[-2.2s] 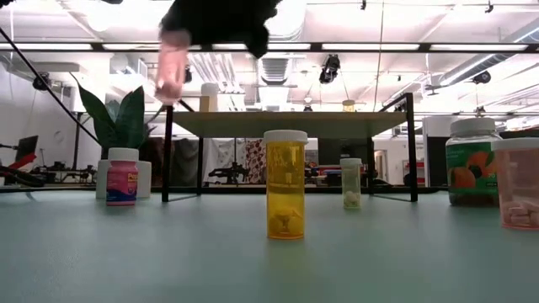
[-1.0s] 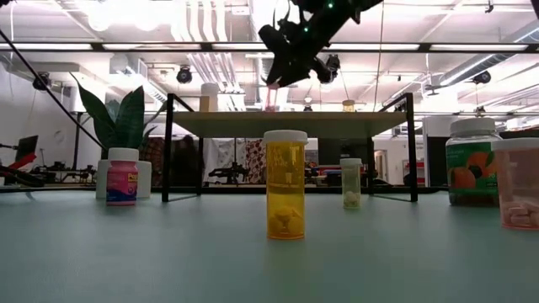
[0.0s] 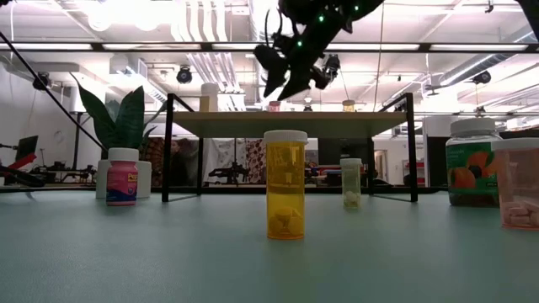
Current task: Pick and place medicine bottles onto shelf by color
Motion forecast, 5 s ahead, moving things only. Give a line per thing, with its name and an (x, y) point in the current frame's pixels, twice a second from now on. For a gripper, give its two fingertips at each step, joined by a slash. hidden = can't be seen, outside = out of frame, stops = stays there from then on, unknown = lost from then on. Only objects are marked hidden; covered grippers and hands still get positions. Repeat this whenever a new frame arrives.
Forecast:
pink Pepto-Bismol bottle: (122, 177) (122, 177) (122, 177) (122, 177) (122, 177) (122, 177) (122, 177) (122, 177) (123, 177) (124, 177) (166, 150)
robot's left gripper: outside outside outside outside outside outside (111, 101)/(111, 100) (124, 121)/(122, 120) (127, 146)/(123, 153) (125, 160)/(121, 165) (165, 90)/(159, 80)
robot's right gripper: (262, 95)/(274, 98) (274, 87)/(278, 88) (268, 99)/(268, 99) (270, 110)/(270, 110) (248, 57)/(248, 58) (268, 34)/(268, 35) (296, 55)/(296, 55) (305, 40)/(305, 40) (309, 51)/(308, 52) (309, 52)/(308, 52) (323, 65)/(322, 66)

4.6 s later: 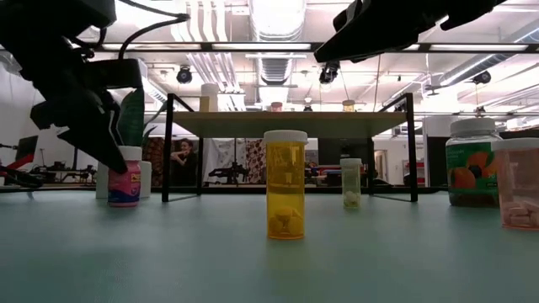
pink Pepto-Bismol bottle: (125, 177) (176, 143) (228, 109) (258, 92) (257, 96) stops
robot's left gripper: (124, 161)/(121, 164) (188, 54)/(182, 42) (253, 42)/(252, 41) (253, 86)/(255, 86) (251, 90)/(254, 89) (248, 85)/(252, 84) (242, 51)/(243, 46) (245, 57)/(247, 56) (251, 52)/(252, 52) (255, 62)/(255, 62) (253, 71)/(253, 71)
robot's right gripper: (309, 52)/(309, 53) (326, 66)/(325, 66) (337, 46)/(337, 46) (336, 45)/(336, 45) (336, 45)/(336, 45) (336, 45)/(336, 46) (313, 28)/(313, 28) (292, 62)/(292, 62) (269, 87)/(269, 87) (257, 91)/(257, 91) (261, 93)/(261, 93)

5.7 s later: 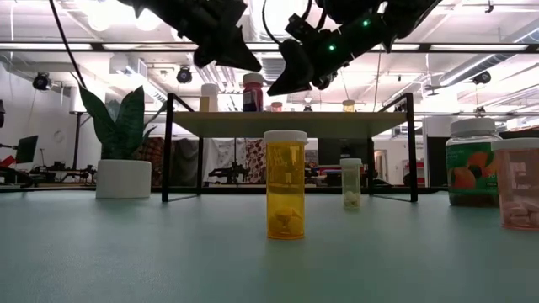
robot's left gripper: (255, 67)/(255, 67) (244, 50)/(244, 50) (246, 75)/(246, 75) (244, 80)/(244, 80) (244, 87)/(244, 87) (242, 90)/(242, 90) (241, 90)/(241, 90) (241, 72)/(241, 72) (242, 69)/(242, 69) (236, 62)/(236, 62) (241, 74)/(241, 74)
robot's right gripper: (264, 92)/(264, 92) (266, 93)/(266, 93) (259, 98)/(259, 98) (266, 93)/(266, 93) (258, 88)/(258, 88) (263, 98)/(263, 98) (265, 103)/(265, 103) (260, 90)/(260, 90) (258, 85)/(258, 85) (260, 89)/(260, 89) (254, 91)/(254, 91)

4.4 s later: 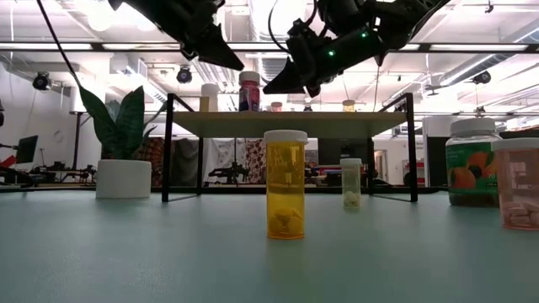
robot's left gripper: (238, 66)/(238, 66) (240, 73)/(240, 73) (238, 79)/(238, 79) (238, 79)/(238, 79) (234, 53)/(234, 53) (220, 31)/(220, 31) (217, 41)/(217, 41) (207, 43)/(207, 43) outside outside outside
robot's right gripper: (260, 90)/(260, 90) (256, 91)/(256, 91) (258, 84)/(258, 84) (261, 87)/(261, 87) (268, 96)/(268, 96) (256, 89)/(256, 89) (255, 80)/(255, 80) (252, 54)/(252, 54) (258, 55)/(258, 55) (259, 62)/(259, 62) (261, 64)/(261, 64)

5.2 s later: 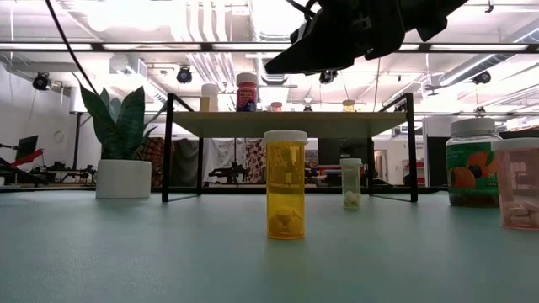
white medicine bottle: hidden hidden hidden hidden (46, 74) (137, 24) (172, 12) (193, 9) (196, 9) (218, 5) hidden
robot's left gripper: outside outside outside outside (60, 81)/(56, 73) (153, 22)/(155, 13) (172, 16)/(174, 6) (194, 18)/(198, 11) (200, 18)/(204, 12) (198, 15)/(204, 5) outside
robot's right gripper: (261, 64)/(261, 64) (261, 64)/(261, 64) (262, 66)/(262, 66) (262, 67)/(262, 67) (263, 70)/(263, 70) (257, 37)/(255, 40) outside outside outside/(200, 1) outside outside

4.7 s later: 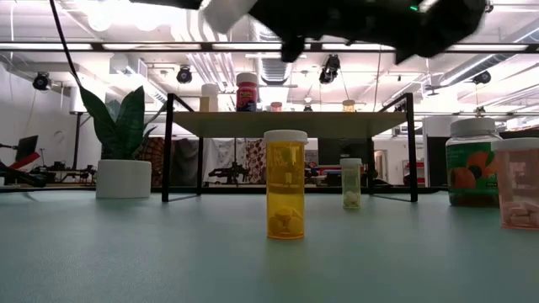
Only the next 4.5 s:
white medicine bottle: (232, 3) hidden hidden hidden hidden (234, 0) (211, 7) (203, 52) (208, 93) (210, 101)
robot's left gripper: (197, 2)/outside outside outside outside outside (227, 1)/outside (182, 3)/outside (205, 57)/(208, 52) (201, 101)/(204, 98) (205, 103)/(208, 99)
robot's right gripper: outside outside outside outside outside outside outside/(308, 20) (310, 18)/(305, 36) (308, 28)/(303, 46) (308, 29)/(303, 46)

